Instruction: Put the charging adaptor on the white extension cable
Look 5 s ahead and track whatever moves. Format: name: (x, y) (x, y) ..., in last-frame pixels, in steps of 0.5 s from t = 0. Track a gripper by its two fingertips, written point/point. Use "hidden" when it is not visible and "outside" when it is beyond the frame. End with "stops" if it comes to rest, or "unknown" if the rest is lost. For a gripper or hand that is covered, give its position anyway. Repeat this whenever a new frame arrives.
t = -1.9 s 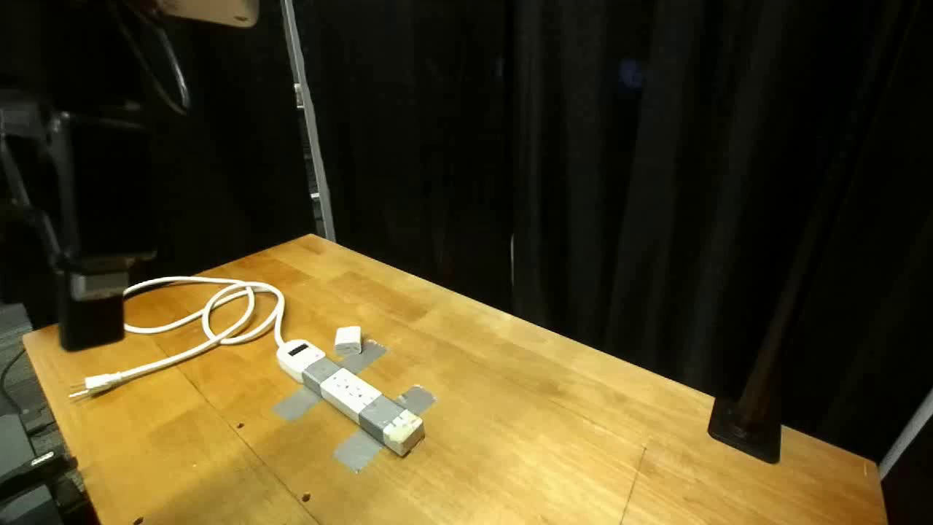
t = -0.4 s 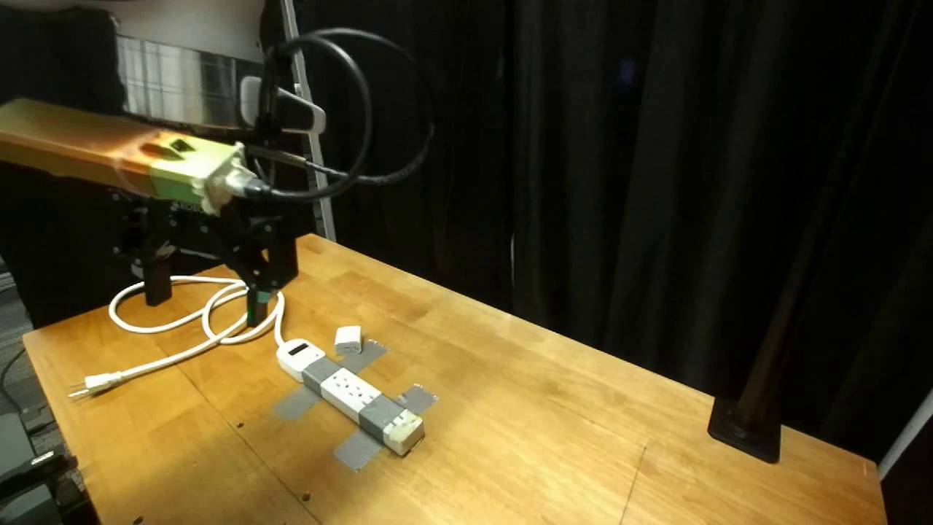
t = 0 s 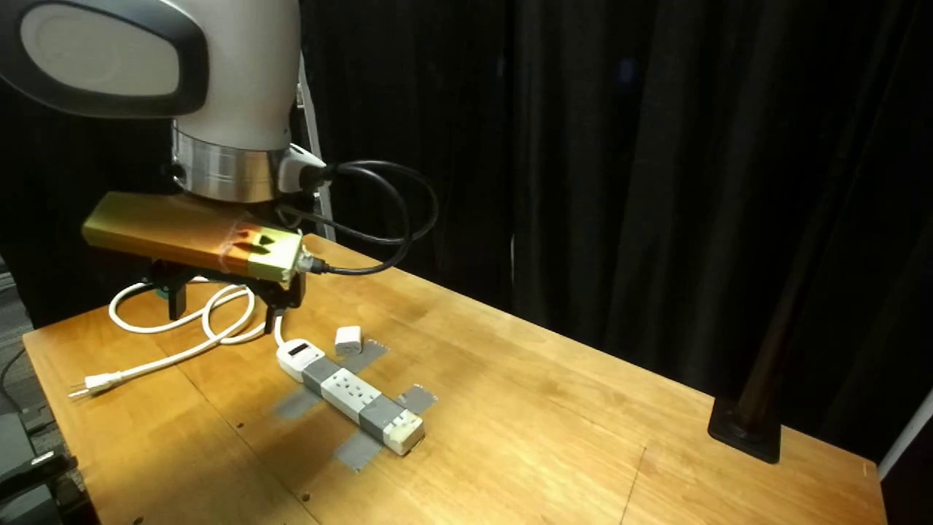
gripper: (267, 331)/(182, 319) (302, 317)/(232, 319) (343, 316)/(284, 327) (366, 317)/(312, 326) (384, 337)/(332, 343) (379, 348)/(327, 351) (377, 348)/(325, 350) (368, 342)/(319, 345) (356, 347)/(330, 349) (364, 347)/(323, 351) (368, 348)/(335, 351)

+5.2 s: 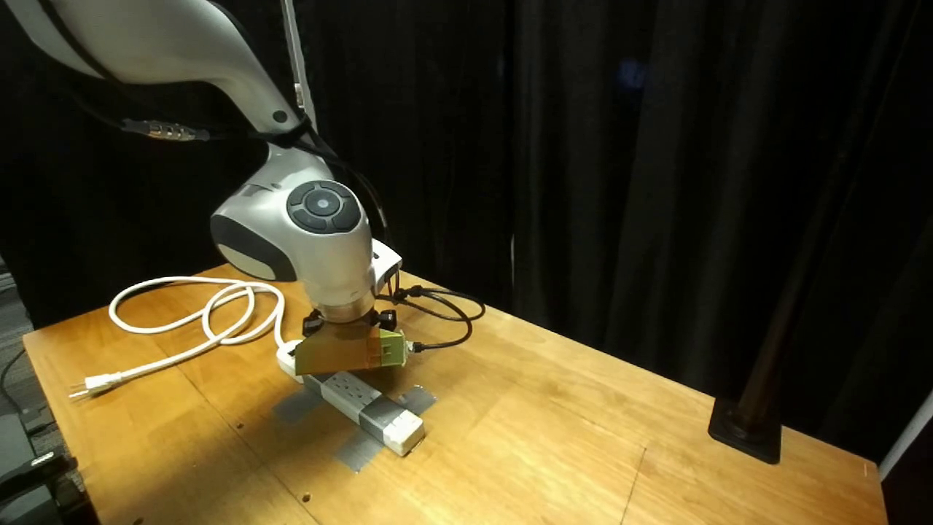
white charging adaptor: hidden (366, 340) (378, 351) (366, 348) (349, 349) (347, 367) (357, 376) (362, 371) (357, 365) (363, 359) (376, 351)
gripper: (367, 348)/(341, 351) (372, 346)/(346, 351) (397, 354)/(369, 363) (398, 349)/(363, 358) (361, 348)/(323, 352) (365, 367)/(330, 373) (383, 370)/(356, 381) (382, 361)/(364, 373) (375, 354)/(358, 367) (376, 351)/(358, 366) (393, 340)/(374, 358)

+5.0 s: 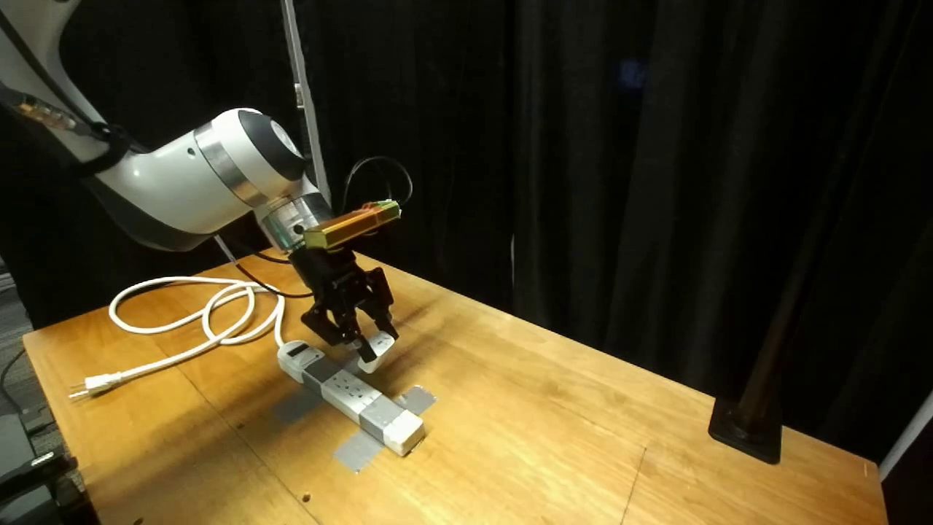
white charging adaptor: (376, 351) (369, 371) (357, 381) (347, 378) (345, 377) (347, 377) (347, 378) (338, 377) (334, 366) (343, 358) (344, 361)
gripper: (393, 340)/(374, 358) (389, 360)/(366, 381) (376, 368)/(352, 389) (365, 366)/(341, 388) (363, 366)/(338, 389) (371, 359)/(347, 383) (383, 364)/(359, 389) (352, 366)/(326, 388) (351, 352)/(326, 374) (362, 345)/(337, 367) (362, 350)/(336, 372)

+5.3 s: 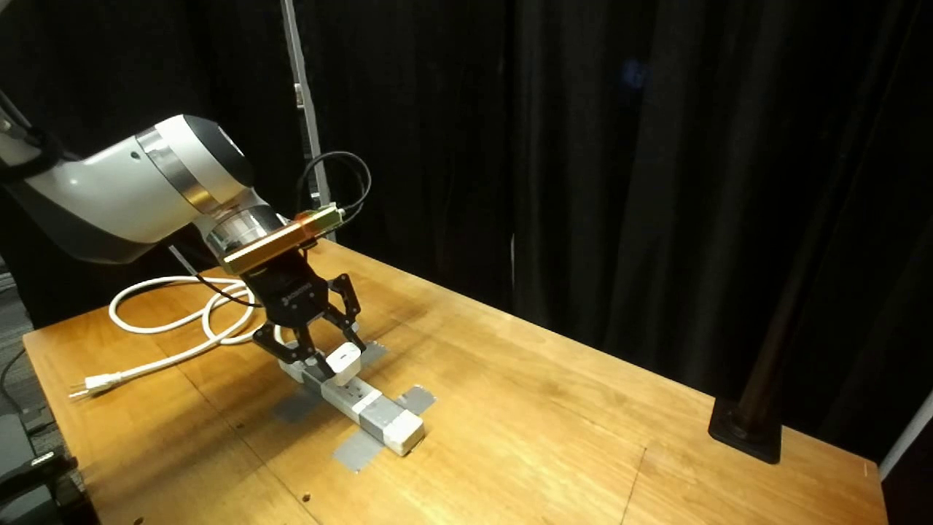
white charging adaptor: (344, 363) (341, 364) (338, 368) (338, 369) (342, 366) (344, 370) (347, 374) (348, 378) stops

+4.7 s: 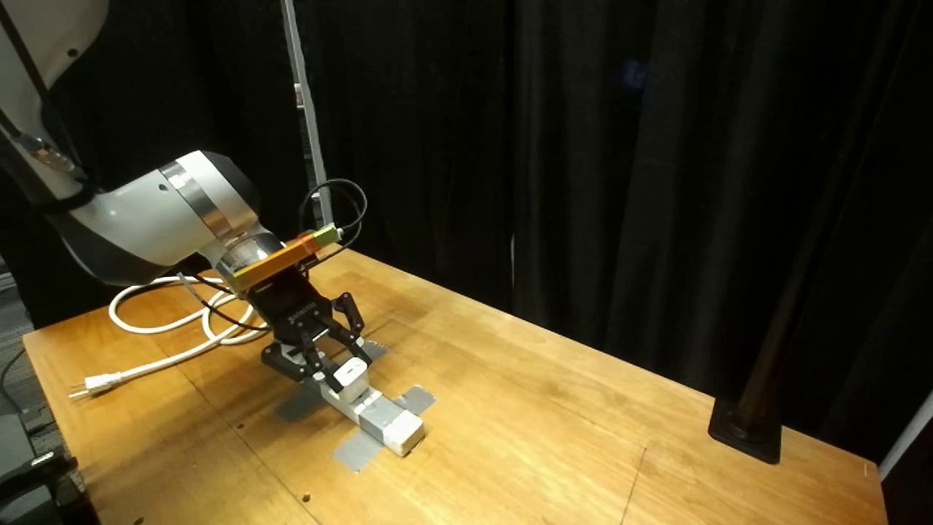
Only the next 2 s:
gripper: (368, 365)/(343, 387) (368, 366)/(344, 388) (364, 369)/(337, 392) (344, 365)/(293, 402) (316, 321)/(254, 347)

